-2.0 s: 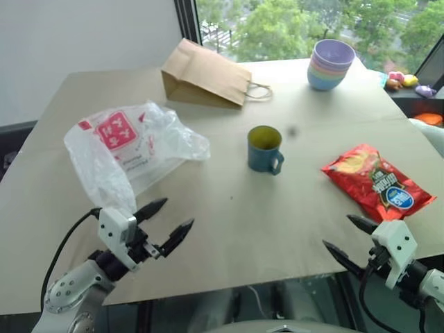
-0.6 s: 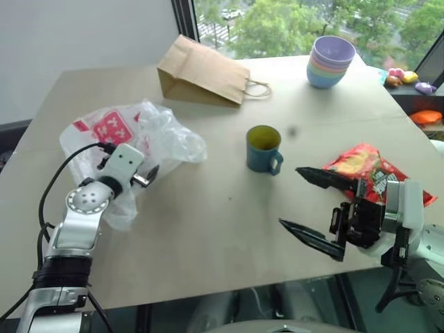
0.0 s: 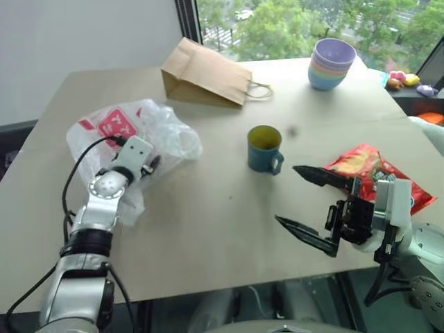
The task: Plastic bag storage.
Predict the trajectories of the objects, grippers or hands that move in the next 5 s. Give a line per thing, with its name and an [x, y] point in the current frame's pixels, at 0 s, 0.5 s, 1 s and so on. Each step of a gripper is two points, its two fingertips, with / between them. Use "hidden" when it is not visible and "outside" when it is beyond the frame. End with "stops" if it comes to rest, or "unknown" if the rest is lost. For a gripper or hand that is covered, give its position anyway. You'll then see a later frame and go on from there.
white plastic bag with red print: [130, 149] [126, 147] [132, 141] [144, 137] [154, 133] [175, 129] [178, 132] [178, 131] [179, 130] [180, 128] [182, 126]
teal mug with yellow interior: [264, 149] [264, 149] [263, 148] [261, 153] [253, 178] [261, 164] [250, 166] [248, 167] [238, 165] [215, 157] [197, 151]
red chip bag: [377, 183] [377, 183] [376, 182] [375, 182] [370, 177] stops
left gripper: [154, 153]/[160, 156] [147, 144]/[151, 146] [144, 84]/[145, 87] [170, 82]/[171, 86] [185, 76]/[187, 82] [207, 78]/[209, 83] [210, 85]/[212, 88] [209, 84]/[211, 88] [210, 83]/[212, 86] [213, 74]/[214, 78] [218, 71]/[219, 74]
right gripper: [275, 216]/[292, 167] [275, 214]/[294, 167] [302, 190]/[328, 163] [270, 169]/[290, 155] [268, 158]/[271, 154] [280, 154]/[282, 150] [267, 166]/[284, 152] [270, 176]/[279, 157] [259, 178]/[265, 158] [234, 165]/[240, 152] [212, 154]/[218, 147]

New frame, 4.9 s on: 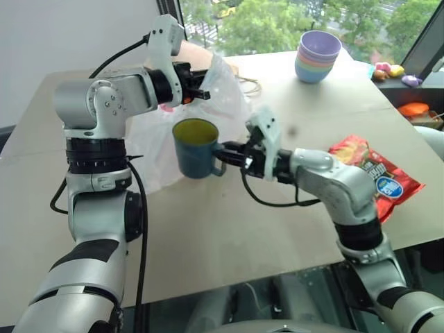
white plastic bag with red print: [182, 126] [185, 127] [204, 129] [207, 136] [204, 141] [204, 145] [224, 138] [233, 137] [233, 139] [231, 137] [229, 136]
teal mug with yellow interior: [197, 148] [199, 164] [243, 135] [225, 169] [215, 147] [206, 132] [212, 129] stops
red chip bag: [368, 176] [365, 175] [362, 174] [362, 174] [362, 174] [361, 173] [369, 176] [372, 176] [366, 171] [335, 168] [280, 154]
left gripper: [216, 70]/[218, 74] [223, 73]/[225, 77] [215, 91]/[217, 94] [223, 85]/[224, 88] [230, 90]/[231, 93] [234, 93]/[237, 95] [231, 87]/[233, 90] [235, 90]/[236, 93] [239, 92]/[240, 95] [235, 88]/[237, 92] [234, 87]/[236, 90]
right gripper: [212, 152]/[219, 144] [212, 164]/[216, 158] [254, 137]/[257, 133] [241, 169]/[247, 162] [226, 146]/[233, 140] [213, 131]/[228, 120] [286, 172]/[308, 143] [363, 193]/[383, 181] [383, 188]/[390, 186] [361, 177]/[366, 176] [312, 164]/[316, 161]

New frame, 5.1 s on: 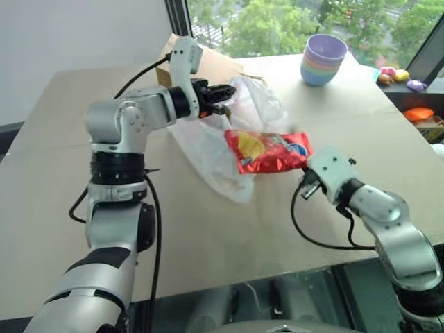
white plastic bag with red print: [229, 136] [222, 133] [214, 134] [213, 133] [214, 131] [214, 130] [207, 130] [204, 135] [197, 131] stops
teal mug with yellow interior: [215, 129] [212, 131] [210, 132] [210, 132] [210, 132] [211, 132] [205, 131] [198, 127] [192, 121] stops
red chip bag: [268, 151] [258, 137] [238, 127] [233, 127] [236, 130] [239, 133] [232, 128] [223, 121] [210, 113] [209, 113] [213, 115]
left gripper: [234, 87]/[236, 89] [233, 86]/[235, 89] [234, 84]/[235, 86] [232, 82]/[234, 85] [230, 83]/[232, 86] [231, 83]/[232, 86] [227, 74]/[228, 77] [233, 84]/[235, 87] [229, 88]/[230, 92] [225, 87]/[227, 91] [227, 85]/[228, 89]
right gripper: [301, 162]/[305, 158] [281, 152]/[285, 149] [255, 147]/[258, 143] [251, 152]/[255, 148] [258, 154]/[261, 150] [259, 160]/[262, 156] [246, 158]/[248, 153] [231, 149]/[233, 144] [205, 144]/[220, 129] [214, 146]/[235, 125] [229, 115]/[251, 104]

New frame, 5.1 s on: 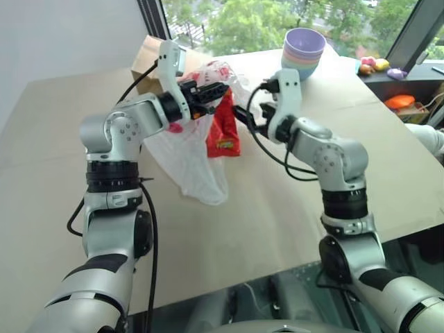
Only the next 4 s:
white plastic bag with red print: [196, 128] [195, 128] [195, 126] [199, 124] [198, 121] [193, 99] [202, 69] [235, 87] [250, 144]
teal mug with yellow interior: [191, 120] [191, 120] [189, 121] [196, 120] [196, 119] [196, 119] [208, 104] [228, 93] [239, 134]
red chip bag: [214, 115] [217, 117] [219, 120] [224, 121] [224, 122] [217, 115] [223, 97] [253, 100] [267, 137]
left gripper: [228, 85]/[229, 88] [218, 96]/[220, 101] [197, 146]/[202, 153] [209, 197]/[218, 208] [230, 178]/[234, 182] [165, 94]/[168, 96] [99, 2]/[103, 4] [147, 56]/[151, 60] [187, 183]/[194, 186]
right gripper: [232, 108]/[254, 99] [248, 103]/[253, 100] [253, 98]/[257, 94] [247, 103]/[251, 99] [252, 104]/[256, 101] [271, 63]/[275, 61] [306, 12]/[309, 10] [321, 74]/[325, 66] [312, 181]/[321, 169]

